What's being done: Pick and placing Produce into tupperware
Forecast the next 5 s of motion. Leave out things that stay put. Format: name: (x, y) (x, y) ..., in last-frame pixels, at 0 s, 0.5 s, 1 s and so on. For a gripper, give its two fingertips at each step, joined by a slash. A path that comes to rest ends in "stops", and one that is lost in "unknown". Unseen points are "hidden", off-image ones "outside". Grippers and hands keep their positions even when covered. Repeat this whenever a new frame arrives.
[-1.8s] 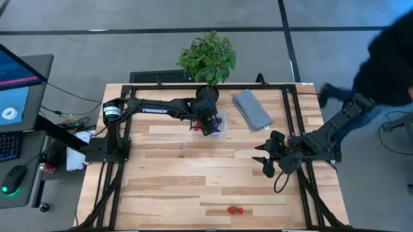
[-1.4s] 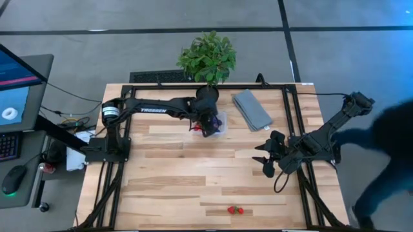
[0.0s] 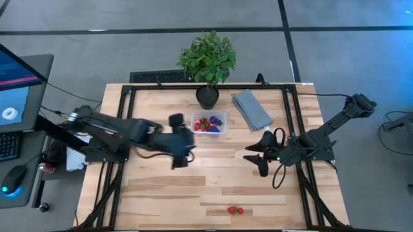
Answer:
robot's left gripper: (195, 133)/(196, 144) (177, 133)/(177, 144) (171, 138)/(171, 148) (171, 139)/(171, 148) stops
robot's right gripper: (243, 157)/(246, 148) (234, 168)/(235, 160) (243, 196)/(243, 188) (244, 212)/(246, 203) (243, 220)/(246, 209) (239, 218)/(244, 208) (241, 216)/(245, 206) (242, 216)/(245, 205) (241, 215)/(243, 204) stops

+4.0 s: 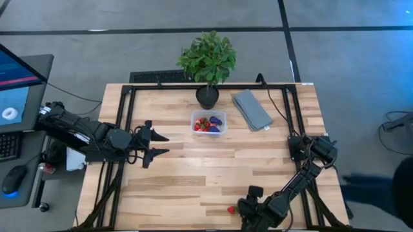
robot's right gripper: (241, 215)/(243, 204) (241, 215)/(244, 204) (239, 215)/(241, 204) (239, 213)/(241, 204) (239, 212)/(241, 206) (239, 212)/(241, 205) (240, 210)/(242, 204) (243, 204)/(246, 198) (244, 202)/(247, 196) (241, 199)/(245, 193) (236, 195)/(240, 189)

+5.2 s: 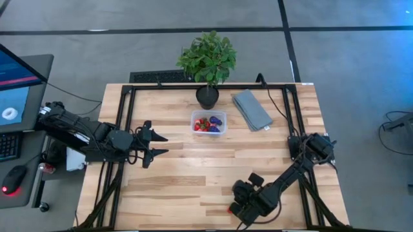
small red strawberry: hidden hidden hidden (233, 182) (231, 168) (230, 153) (224, 147) (214, 140) (210, 121) (202, 118) (199, 121)
robot's right gripper: (235, 194)/(238, 189) (233, 193)/(237, 187) (232, 192)/(236, 187) (230, 184)/(234, 179) (227, 167)/(231, 162) (225, 152)/(230, 148) (219, 146)/(224, 142) (210, 140)/(215, 135) (204, 124)/(208, 119) (198, 116)/(202, 112) (196, 128)/(199, 124)

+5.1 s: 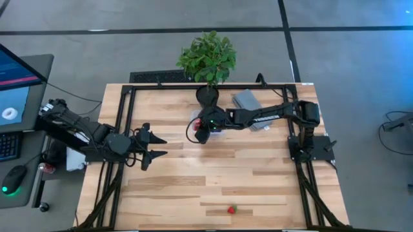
robot's right gripper: (196, 128)/(199, 124) (200, 126)/(203, 122) (201, 126)/(204, 122) (200, 127)/(205, 121) (207, 129)/(211, 121) (219, 145)/(224, 137) (232, 177)/(236, 168) (235, 200)/(239, 191) (235, 218)/(237, 209) (236, 215)/(236, 204) (235, 216)/(234, 203)

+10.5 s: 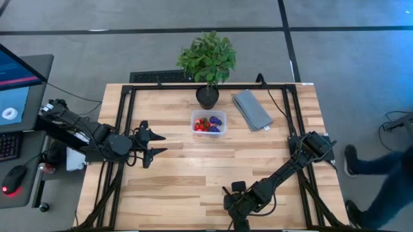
large red strawberry: hidden hidden hidden hidden hidden (199, 175) (185, 156) (189, 133) (202, 127) (208, 122) (209, 119)
robot's left gripper: (166, 139)/(168, 148) (166, 139)/(168, 148) (166, 139)/(168, 148) (166, 139)/(168, 148) (166, 141)/(167, 150) (166, 142)/(167, 151) (162, 145)/(164, 153) (156, 142)/(158, 151) stops
robot's right gripper: (232, 214)/(232, 206) (232, 214)/(232, 206) (230, 213)/(230, 206) (223, 206)/(224, 199) (211, 194)/(213, 187) (198, 180)/(199, 173) (183, 161)/(185, 155) (187, 138)/(188, 131) (203, 130)/(205, 123) (208, 128)/(210, 121) (208, 120)/(211, 114)

